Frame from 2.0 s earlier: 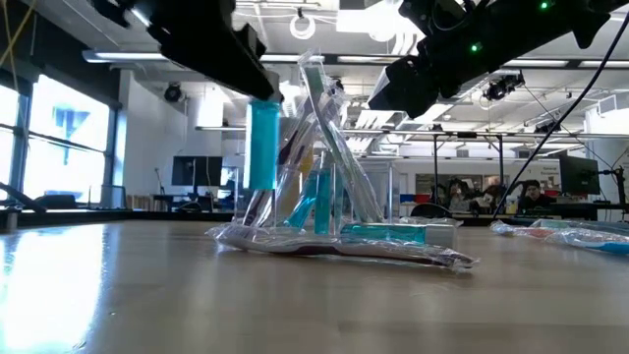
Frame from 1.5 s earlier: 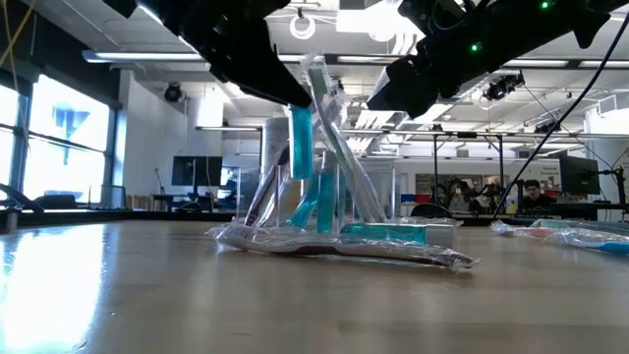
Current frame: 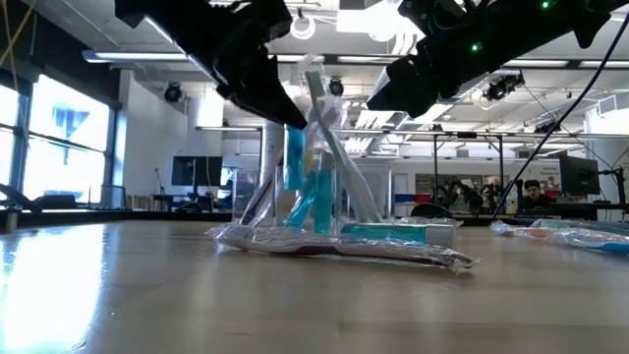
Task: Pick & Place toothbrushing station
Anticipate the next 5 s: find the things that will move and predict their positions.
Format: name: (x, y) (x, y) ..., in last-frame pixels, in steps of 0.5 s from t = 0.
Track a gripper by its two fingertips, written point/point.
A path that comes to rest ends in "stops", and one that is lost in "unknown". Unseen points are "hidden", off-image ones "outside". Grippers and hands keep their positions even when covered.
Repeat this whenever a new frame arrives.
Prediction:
blue mouthwash bottle: (294, 148) (308, 187) (302, 190) (300, 190) stops
blue mouthwash bottle: (398, 236) (398, 236) (398, 236) (398, 236) (398, 236) (398, 236) (398, 236) (398, 236) (398, 236) (391, 236) (384, 236)
robot's left gripper: (302, 124)/(304, 123) (309, 159)/(311, 157) (308, 165)/(314, 162) (312, 132)/(318, 127) (278, 83)/(277, 82) (136, 124)/(106, 125) (135, 178)/(92, 190) (150, 178)/(106, 193) (105, 214)/(34, 228) (67, 221)/outside (62, 223)/outside
robot's right gripper: (369, 106)/(383, 97) (368, 106)/(382, 98) (367, 108)/(382, 99) (368, 108)/(382, 99) (382, 97)/(396, 85) (521, 45)/(471, 83) (547, 139)/(496, 158) (496, 147)/(462, 164) (445, 176)/(442, 187) (420, 268)/(426, 263) (415, 266)/(419, 262)

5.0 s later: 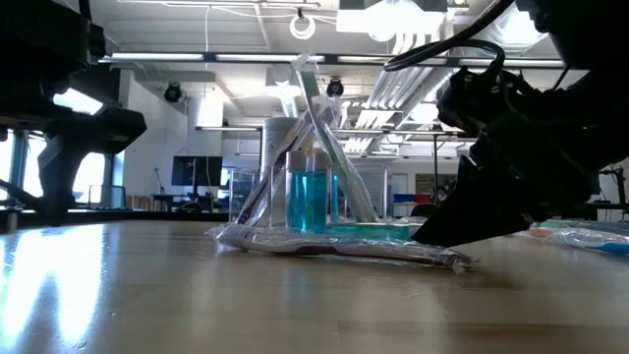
blue mouthwash bottle: (384, 236) (364, 191) (344, 145) (336, 119) (344, 123) (348, 126) (347, 129) (346, 132) (337, 131) (339, 132) (333, 133)
wrapped green toothbrush: (334, 144) (336, 145) (337, 147) (339, 149) (342, 154) (345, 159) (348, 163) (352, 167) stops
robot's left gripper: (62, 223)/outside (59, 226)/outside (37, 241)/outside (25, 253)/outside stops
robot's right gripper: (415, 266)/(419, 262) (390, 163)/(392, 168) (340, 87)/(347, 93) (370, 118)/(377, 122) (376, 122)/(383, 126) (361, 106)/(369, 112) (365, 120)/(372, 123) (366, 118)/(375, 122) (347, 112)/(358, 118) (361, 115)/(371, 120) (332, 109)/(345, 118)

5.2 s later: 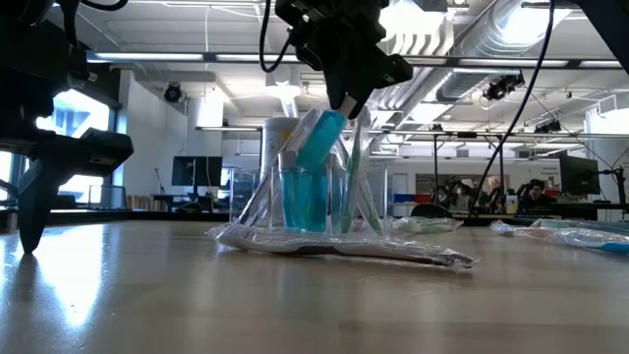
blue mouthwash bottle: (325, 134) (322, 153) (319, 172) (316, 192) stops
wrapped purple toothbrush: (341, 249) (341, 249) (341, 249) (341, 249) (341, 249) (341, 249) (341, 248) (340, 247) (339, 245) (357, 166) (387, 35)
robot's right gripper: (340, 113)/(352, 119) (350, 117)/(362, 123) (328, 114)/(350, 124) (342, 68)/(364, 90) (290, 95)/(304, 107) (317, 219)/(325, 219) (313, 227)/(322, 230) (328, 256)/(338, 259) (344, 261)/(345, 261) (367, 230)/(368, 230) (373, 40)/(373, 40)

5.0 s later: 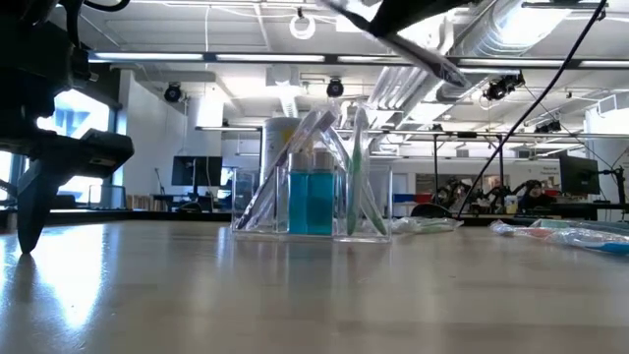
wrapped purple toothbrush: (387, 35) (374, 68) (339, 71) (337, 86) (343, 122) (349, 159) (346, 164) stops
robot's left gripper: (17, 254)/outside (25, 249)/outside (26, 249)/outside (22, 252)/outside (30, 247)/outside (28, 248)/outside (14, 250)/outside stops
robot's right gripper: (373, 40)/(373, 40) (391, 84)/(392, 84) (321, 68)/(322, 68) (341, 84)/(341, 85) (349, 120)/(349, 121) (348, 155)/(353, 158) (358, 74)/(372, 91) (524, 89)/(528, 132) outside outside outside

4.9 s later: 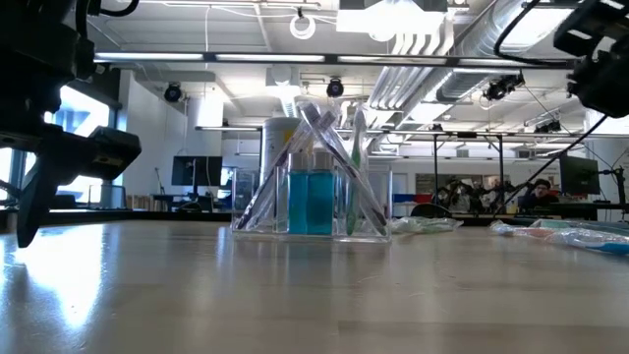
wrapped blue toothbrush: (604, 243) (604, 243) (604, 243) (604, 243) (604, 243) (604, 243) (604, 243) (604, 243) (604, 241) (564, 202) (502, 132)
robot's left gripper: (17, 246)/outside (17, 251)/outside (23, 251)/outside (28, 249)/outside (29, 248)/outside (27, 251)/outside (26, 250)/outside (27, 250)/outside (32, 245)/outside (44, 231)/outside (134, 135)/(47, 140)
robot's right gripper: outside (497, 106)/(503, 115) (451, 106)/(455, 111) (452, 113)/(459, 130) outside outside (579, 209)/(625, 222) (596, 266)/outside (593, 259)/(614, 260) (538, 222)/(539, 223) (443, 95)/(443, 95)

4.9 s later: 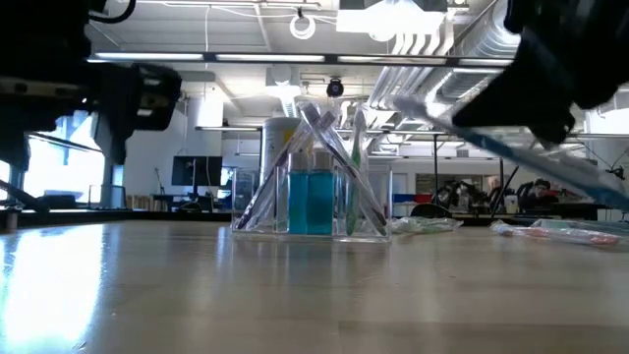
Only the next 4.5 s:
wrapped blue toothbrush: (513, 153) (459, 46) (424, 3) (403, 4) (387, 7) (379, 12) (370, 17) (339, 31) (278, 40) (264, 91)
robot's left gripper: (117, 161)/(26, 165) outside outside outside outside outside outside outside outside (290, 48)/(291, 47)
robot's right gripper: (454, 126)/(454, 126) outside outside outside outside outside outside outside outside outside

